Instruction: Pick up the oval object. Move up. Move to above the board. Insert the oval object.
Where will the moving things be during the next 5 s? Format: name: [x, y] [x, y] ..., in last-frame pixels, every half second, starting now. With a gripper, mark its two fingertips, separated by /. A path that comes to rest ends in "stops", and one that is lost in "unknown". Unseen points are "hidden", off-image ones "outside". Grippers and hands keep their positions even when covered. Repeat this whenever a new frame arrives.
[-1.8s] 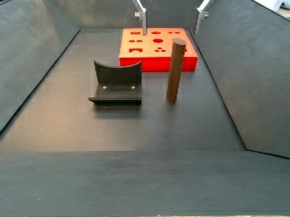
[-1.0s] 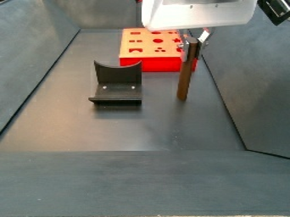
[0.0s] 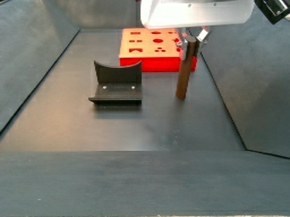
brown oval peg: [186, 68] [183, 58] [180, 43] [178, 29] [171, 6] [165, 0] hidden hidden [161, 0] [163, 4] [163, 4]
gripper: [181, 58]/[196, 56] [178, 47]/[194, 46] [178, 28]/[196, 27] [171, 2]/[192, 2] outside outside outside outside outside outside outside

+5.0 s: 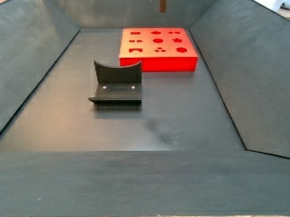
brown oval peg: [163, 4] [162, 4] [162, 4] [162, 5] [160, 6] [156, 8] [156, 10] [157, 11] [157, 13] [159, 20] [159, 23]
gripper: outside outside outside outside outside outside outside outside outside/[155, 0] [157, 8]/[157, 11] [157, 11]/[157, 15]

